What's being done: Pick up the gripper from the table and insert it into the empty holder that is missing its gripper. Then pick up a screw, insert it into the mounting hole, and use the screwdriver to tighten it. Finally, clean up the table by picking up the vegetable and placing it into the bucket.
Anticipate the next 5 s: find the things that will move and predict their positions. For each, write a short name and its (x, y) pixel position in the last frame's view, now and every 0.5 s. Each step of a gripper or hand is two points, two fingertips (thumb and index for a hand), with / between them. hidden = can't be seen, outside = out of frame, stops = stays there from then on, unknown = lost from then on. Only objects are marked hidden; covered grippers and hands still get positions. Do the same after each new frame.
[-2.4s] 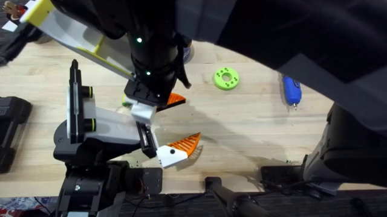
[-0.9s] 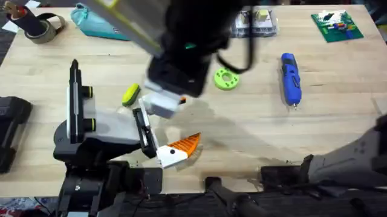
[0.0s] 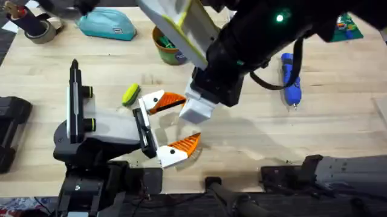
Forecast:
blue electric screwdriver: (291, 80) (291, 80) (291, 80) (291, 80) (291, 80) (291, 80) (291, 80) (291, 80) (291, 80) (291, 80) (301, 67)
left gripper: (186, 99)/(200, 133) (189, 106)/(195, 120) (191, 110)/(192, 112) stops
right gripper: (193, 115)/(209, 95) (193, 115)/(209, 95) (193, 115)/(209, 95) (214, 90)/(234, 74) (266, 47)/(293, 41) (291, 48)/(320, 48) (285, 64)/(309, 64) (278, 71)/(300, 71) (276, 72)/(298, 72) (280, 75)/(296, 73) (292, 58)/(304, 56)

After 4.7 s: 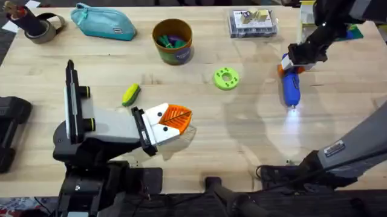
blue electric screwdriver: (291, 81) (307, 58) (323, 36) (312, 18) hidden hidden hidden (122, 12) (124, 20) (124, 27) (123, 31)
right gripper: (282, 76)/(296, 74) (298, 45)/(310, 45) (314, 14)/(324, 16) outside outside outside outside outside outside outside (87, 10)/(100, 2)

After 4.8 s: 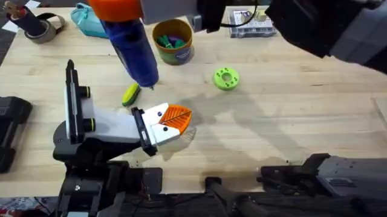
blue electric screwdriver: (124, 28) (120, 35) (122, 40) (126, 46) (128, 52) (129, 54) (130, 56) (131, 57) stops
right gripper: (91, 6)/(102, 1) (81, 17)/(96, 5) (97, 36)/(108, 14) (108, 51)/(118, 25) (114, 58)/(122, 33) (116, 61)/(123, 37) (117, 62)/(124, 38) (118, 64)/(125, 39) (119, 64)/(126, 40) stops

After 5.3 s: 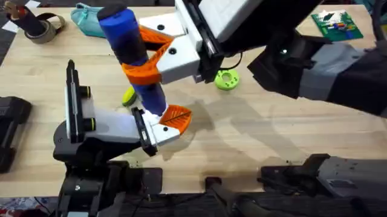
blue electric screwdriver: (134, 60) (135, 61) (135, 62) (159, 55) (199, 43) (239, 30) (261, 35) (271, 56) (276, 68) stops
left gripper: (191, 110)/(192, 112) (191, 110)/(192, 112) (191, 110)/(192, 112) (191, 110)/(192, 112) (191, 110)/(192, 112) (191, 110)/(192, 112) (190, 109)/(191, 110) (190, 107)/(190, 109) (187, 104)/(192, 112) (180, 90)/(195, 114) (164, 65)/(190, 85)
right gripper: (122, 68)/(129, 43) (123, 69)/(130, 45) (124, 71)/(131, 46) (146, 61)/(155, 40) (182, 43)/(193, 28) (218, 26)/(231, 17) (242, 34)/(254, 27) (254, 61)/(263, 51) (258, 80)/(266, 57) (263, 62)/(275, 36) (285, 24)/(302, 11)

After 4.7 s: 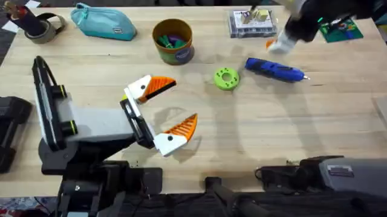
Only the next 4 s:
blue electric screwdriver: (276, 70) (276, 70) (276, 70) (276, 70) (276, 70) (276, 70) (271, 73) (258, 80) (246, 87)
left gripper: (176, 82)/(197, 113) (155, 54)/(186, 67) (134, 66)/(161, 75) (127, 74)/(150, 81) (128, 76)/(149, 83) (126, 76)/(150, 83) (120, 76)/(149, 82) (114, 73)/(144, 76) (107, 69)/(140, 71)
right gripper: (267, 46)/(282, 25) (298, 8)/(315, 1) (288, 41)/(315, 36) (284, 54)/(314, 49) (284, 54)/(314, 49) (284, 54)/(316, 52) (285, 57)/(319, 56) (285, 62)/(319, 59) (285, 67)/(320, 63)
human hand: outside outside outside outside outside outside (248, 126)/(256, 120) (244, 110)/(256, 105) (241, 95)/(256, 89)

